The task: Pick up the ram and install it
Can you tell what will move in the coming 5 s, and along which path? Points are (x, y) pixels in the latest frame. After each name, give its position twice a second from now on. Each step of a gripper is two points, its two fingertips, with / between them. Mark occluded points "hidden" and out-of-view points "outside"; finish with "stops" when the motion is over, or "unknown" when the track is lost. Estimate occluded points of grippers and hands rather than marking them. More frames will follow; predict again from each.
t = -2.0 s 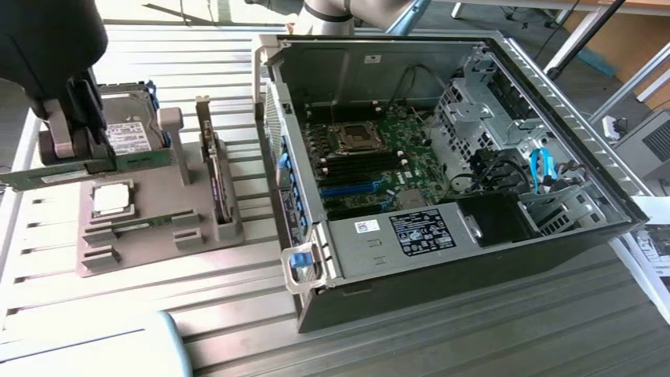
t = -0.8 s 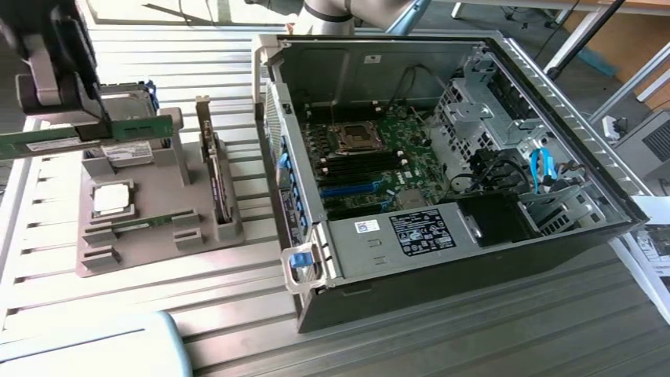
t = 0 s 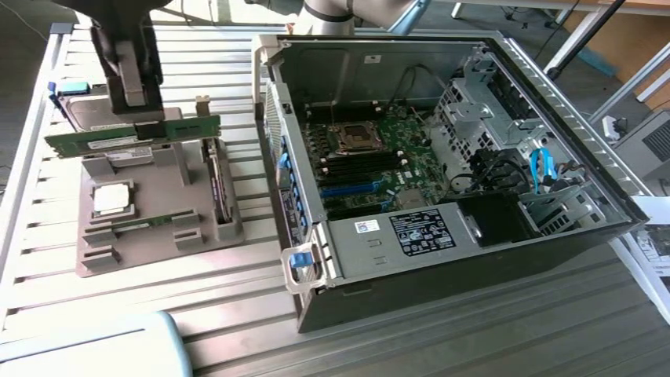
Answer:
green RAM stick: (134, 137) (162, 137) (189, 136) (217, 135) (243, 135) (267, 134) (291, 134) (315, 133) (335, 133) (354, 133) (374, 133)
gripper: (96, 144)/(95, 147) (125, 145)/(125, 148) (153, 146)/(153, 148) (178, 147)/(178, 150) (202, 148)/(202, 150) (226, 149)/(227, 151) (248, 149)/(249, 151) (271, 149)/(271, 151) (292, 150)/(293, 152) (314, 152)/(315, 154) (334, 153)/(335, 155)

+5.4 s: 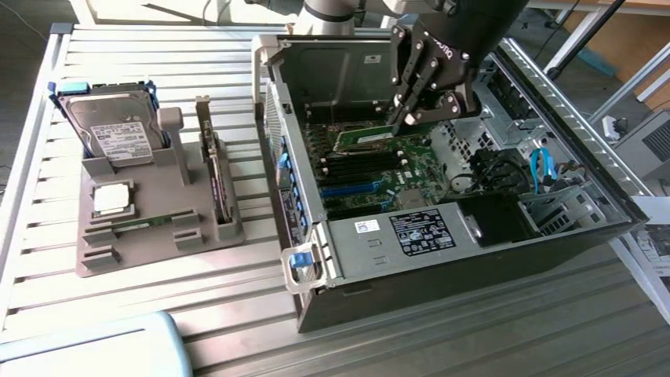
green RAM stick: (389, 133) (404, 130) (412, 122) (416, 110) (414, 103) (409, 93) (409, 93) (407, 95) (402, 99) (397, 103) (392, 108)
gripper: (350, 153)/(351, 155) (370, 152)/(371, 154) (381, 147)/(382, 149) (387, 135)/(388, 136) (390, 126)/(391, 127) (387, 116)/(388, 118) (386, 115)/(387, 117) (386, 117)/(387, 119) (383, 123)/(383, 124) (379, 127)/(379, 129) (374, 130)/(374, 132)

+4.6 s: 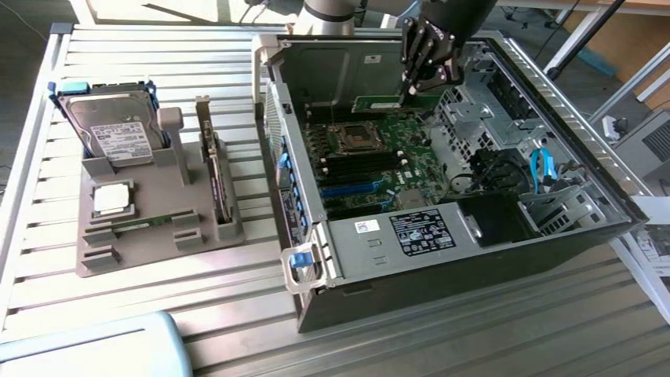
green RAM stick: (396, 104) (391, 109) (387, 115) (383, 120) (380, 126) (377, 131) (375, 136) (372, 141) (370, 146) (368, 150) (366, 153)
gripper: (378, 127)/(378, 129) (373, 131)/(373, 133) (370, 137)/(371, 138) (367, 146)/(367, 148) (363, 152)/(363, 154) (360, 156)/(361, 158) (359, 161)/(360, 163) (358, 166)/(359, 167) (357, 170)/(358, 172) (356, 175)/(357, 176) (355, 177)/(356, 179)

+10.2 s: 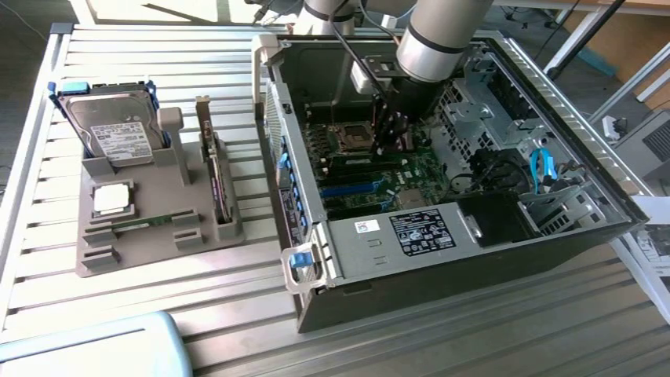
gripper: (357, 186)/(357, 187) (357, 186)/(357, 187) (357, 186)/(357, 188) (357, 187)/(357, 188) (357, 187)/(357, 189) (357, 188)/(357, 189) (357, 188)/(357, 189) (356, 186)/(358, 191) (358, 183)/(359, 188) (358, 182)/(359, 183) (361, 171)/(362, 172)

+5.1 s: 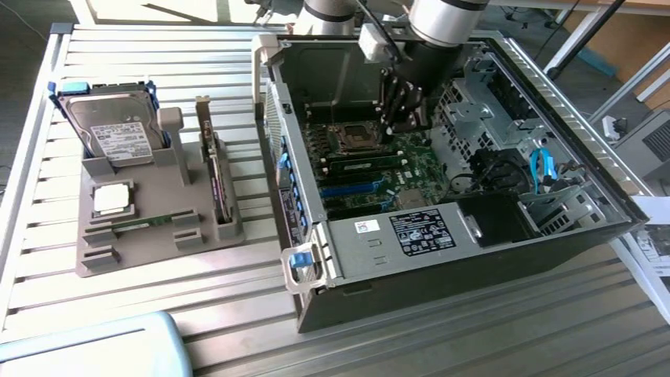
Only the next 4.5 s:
gripper: (362, 169)/(362, 170) (365, 157)/(365, 158) (368, 147)/(368, 147) (371, 138)/(371, 138) (381, 140)/(381, 140) (396, 142)/(396, 142) (420, 141)/(420, 141) stops

